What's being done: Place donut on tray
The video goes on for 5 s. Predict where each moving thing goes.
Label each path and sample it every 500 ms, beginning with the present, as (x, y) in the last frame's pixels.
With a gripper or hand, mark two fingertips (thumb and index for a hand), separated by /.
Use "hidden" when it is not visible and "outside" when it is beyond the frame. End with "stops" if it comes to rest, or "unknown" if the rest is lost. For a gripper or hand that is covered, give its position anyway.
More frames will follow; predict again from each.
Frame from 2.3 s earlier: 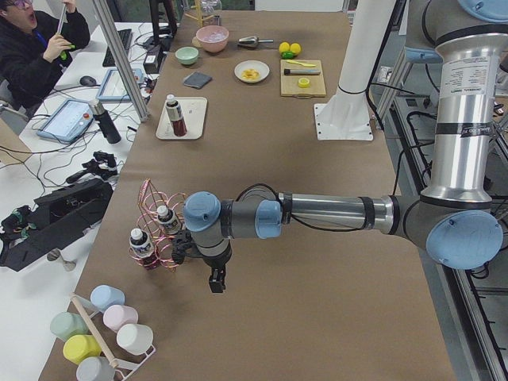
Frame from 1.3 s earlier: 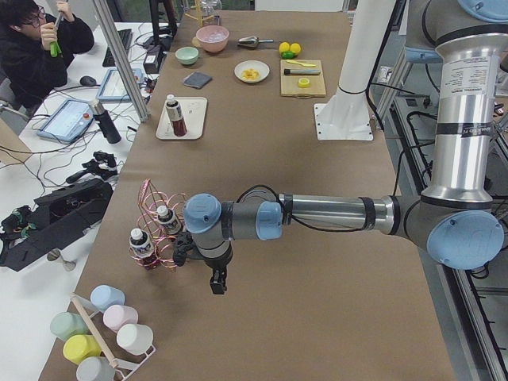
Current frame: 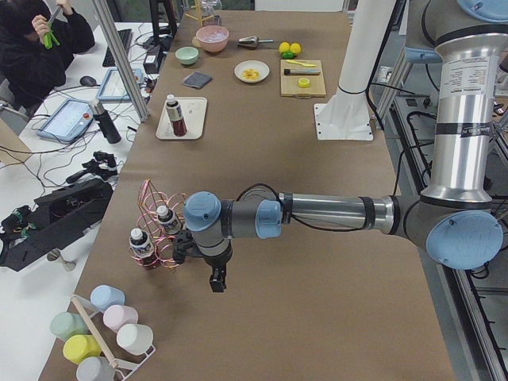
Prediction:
green-handled grabber tool: (54, 21) (57, 26) (57, 26) (55, 25) (54, 23) (58, 21) (61, 19) (65, 17) (65, 15) stops
hand on the left: (44, 20)/(51, 29) (44, 25)/(51, 33) (41, 26)/(48, 33) (38, 25)/(44, 32) (34, 24)/(41, 31) (38, 23)/(44, 29) (41, 21)/(48, 28) (44, 20)/(52, 26) stops
hand on the right: (62, 6)/(58, 2) (65, 13)/(61, 7) (67, 15)/(62, 9) (68, 14)/(63, 9) (68, 14)/(63, 9) (71, 12)/(70, 8) (75, 11)/(77, 7) (78, 10)/(83, 6) (77, 9)/(83, 5) stops

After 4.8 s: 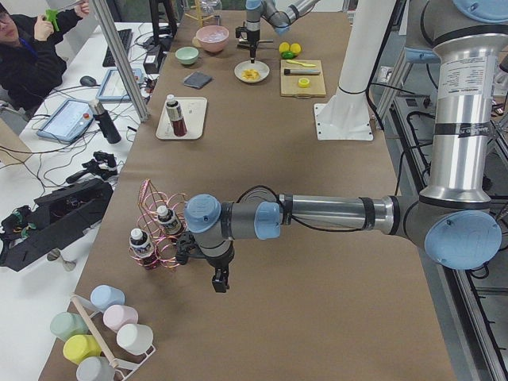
white plate: (252, 71) (252, 71) (252, 72) (249, 72) (241, 73) (233, 75) (220, 79) (208, 83) (199, 87) (191, 92) (185, 100)
yellow twisted donut: (251, 75) (251, 75) (251, 75) (248, 76) (240, 76) (231, 77) (218, 81) (206, 86) (195, 90) (187, 96) (181, 103)
left gripper: (221, 292)/(223, 287) (221, 292)/(223, 287) (221, 292)/(224, 287) (222, 292)/(224, 287) (222, 293)/(224, 288) (222, 293)/(224, 288) (220, 292)/(223, 287) (218, 290)/(221, 286) (216, 289)/(218, 284) (213, 286)/(216, 282) (210, 284)/(213, 279)
right gripper: (252, 64)/(253, 60) (253, 64)/(253, 61) (253, 64)/(253, 62) (251, 64)/(251, 62) (244, 64)/(244, 63) (236, 66)/(237, 64) (225, 70)/(226, 68) (214, 75)/(215, 72) (206, 77)/(207, 75) (199, 81)/(200, 80) (193, 89)/(195, 86)
hand on the left: (44, 17)/(52, 25) (50, 15)/(58, 24) (56, 14)/(63, 23) (55, 14)/(62, 23) (51, 15)/(58, 21) (47, 15)/(55, 20) (45, 15)/(53, 20) (44, 15)/(52, 20) (46, 16)/(53, 20) (41, 17)/(46, 19) (27, 20)/(26, 16)
hand on the right: (77, 7)/(83, 2) (76, 6)/(80, 2) (76, 5)/(78, 1) (76, 6)/(78, 2) (77, 9)/(77, 4) (77, 11)/(77, 6) (74, 12)/(74, 6) (71, 12)/(71, 6) stops

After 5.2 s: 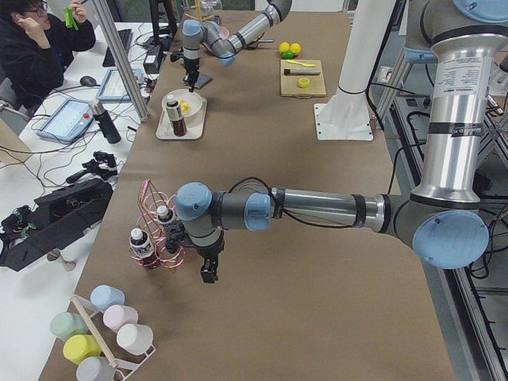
green-handled grabber tool: (73, 11) (74, 11) (75, 11) (76, 15) (78, 19) (79, 23) (74, 19) (68, 18) (64, 18) stops
right gripper: (190, 92)/(192, 90) (188, 93)/(191, 90) (185, 94)/(189, 90) (191, 83)/(196, 79) (199, 69)/(204, 65) (207, 55)/(212, 51) (220, 43)/(224, 39) outside outside outside outside
hand on the left: (20, 21)/(16, 15) (41, 23)/(42, 21) (62, 24)/(68, 27) (66, 27)/(73, 31) (67, 29)/(73, 35) (67, 31)/(74, 38) (67, 32)/(74, 39) (67, 32)/(75, 40) (67, 32)/(76, 39) (67, 32)/(76, 39) (71, 27)/(79, 32)
hand on the right: (75, 10)/(70, 5) (74, 11)/(70, 6) (74, 12)/(71, 7) (74, 17)/(72, 11) (75, 21)/(73, 15) (75, 26)/(74, 19) (70, 26)/(67, 21) (65, 24)/(61, 20) (63, 21)/(58, 16) (60, 18)/(54, 12) (62, 11)/(58, 6)

